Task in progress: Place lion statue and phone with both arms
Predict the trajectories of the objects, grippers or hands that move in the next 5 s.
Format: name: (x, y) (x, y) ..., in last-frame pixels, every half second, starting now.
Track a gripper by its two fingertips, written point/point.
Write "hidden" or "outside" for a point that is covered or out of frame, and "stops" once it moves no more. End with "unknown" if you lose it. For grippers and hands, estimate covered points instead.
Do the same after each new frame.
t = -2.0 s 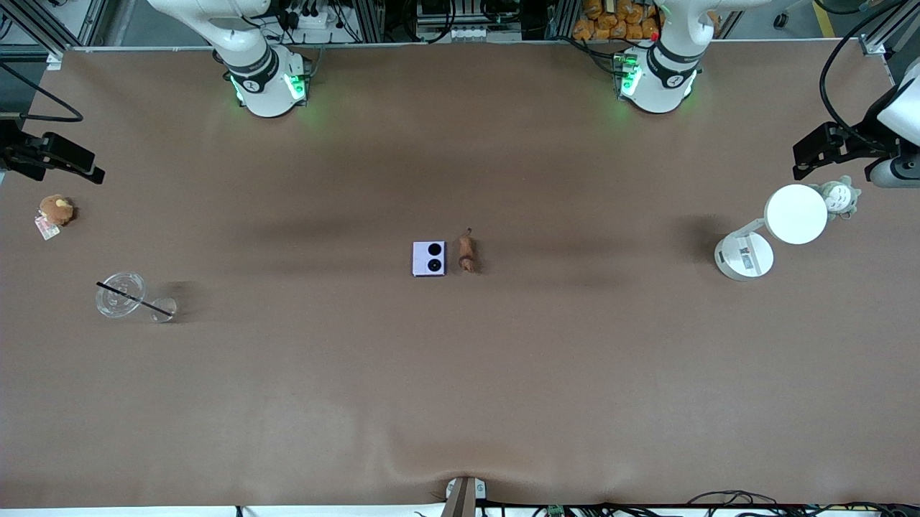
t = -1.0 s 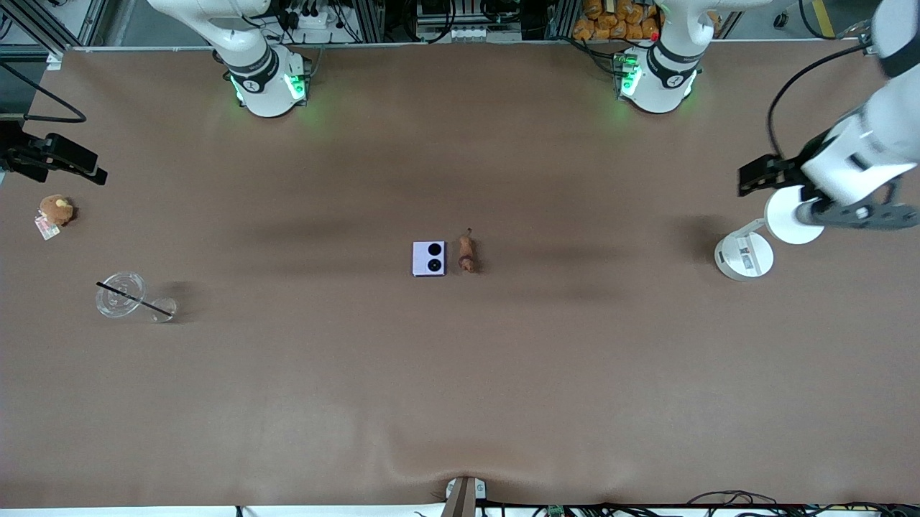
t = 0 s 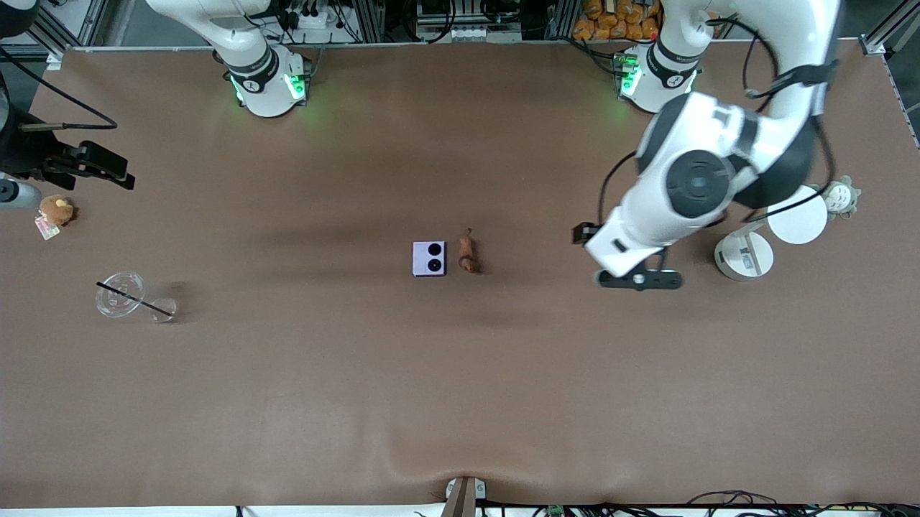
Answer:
robot's left gripper: (586, 244)/(634, 245) (517, 253)/(561, 253) (468, 260)/(508, 258) (448, 262)/(486, 259) (450, 263)/(486, 261) (456, 260)/(472, 259) (471, 279)/(486, 278) (528, 284)/(544, 282) (607, 293)/(623, 291) (650, 282)/(665, 280) (684, 283)/(699, 283)
robot's right gripper: (76, 185)/(131, 184) (85, 189)/(139, 188) (85, 189)/(140, 188) (87, 190)/(141, 189) (89, 191)/(144, 190) (97, 193)/(151, 191) (133, 197)/(187, 195) (194, 209)/(246, 208) (198, 212)/(249, 211) (200, 212)/(251, 211) (229, 213)/(280, 208)

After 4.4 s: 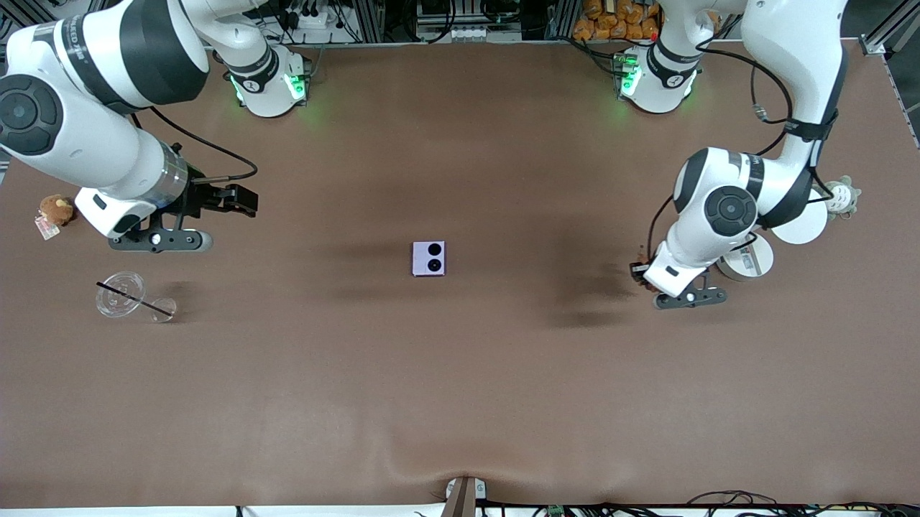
lavender flip phone: (428, 258) (428, 258) (428, 258) (428, 258) (428, 258) (428, 258) (428, 258) (428, 258) (428, 258) (427, 260) (388, 277)
robot's left gripper: (643, 282)/(659, 281) (682, 283)/(698, 283) (680, 280)/(695, 281) (692, 280)/(707, 281) (682, 281)/(716, 283) (703, 281)/(749, 283) (724, 288)/(775, 289) (747, 256)/(805, 257) (753, 207)/(813, 208) (778, 177)/(840, 176) (793, 186)/(855, 185)
robot's right gripper: (200, 212)/(251, 211) (222, 213)/(272, 209) (267, 206)/(316, 200) (296, 221)/(343, 217) (352, 249)/(396, 247) (388, 260)/(428, 255) (404, 261)/(442, 257) (409, 261)/(445, 259) (411, 261)/(446, 259) (410, 260)/(441, 258) (385, 273)/(417, 276)

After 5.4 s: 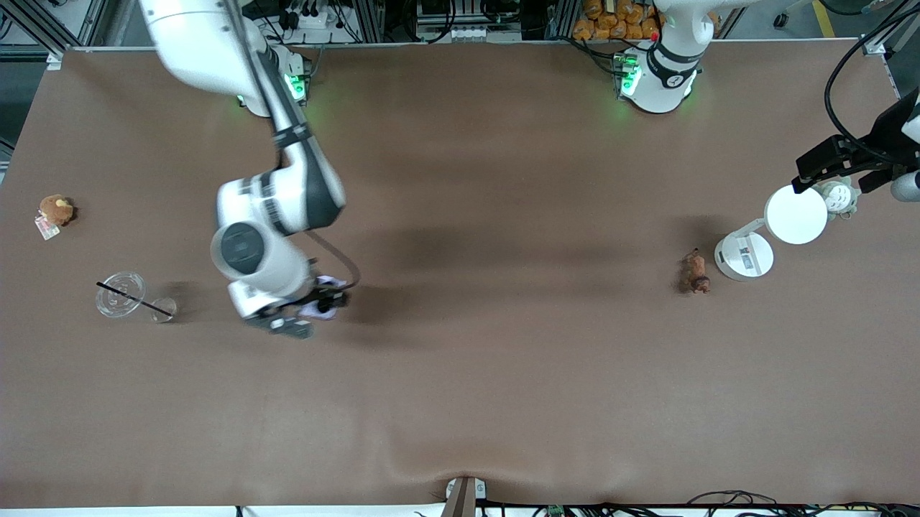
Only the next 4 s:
lavender flip phone: (323, 297) (228, 315) (220, 318) (213, 321) (206, 323) stops
robot's right gripper: (302, 294)/(336, 302) (201, 315)/(235, 323) (184, 325)/(218, 327) (187, 325)/(220, 326) (185, 322)/(223, 324) (160, 338)/(201, 340) (94, 286)/(140, 285) (80, 204)/(137, 199) (46, 181)/(107, 178)

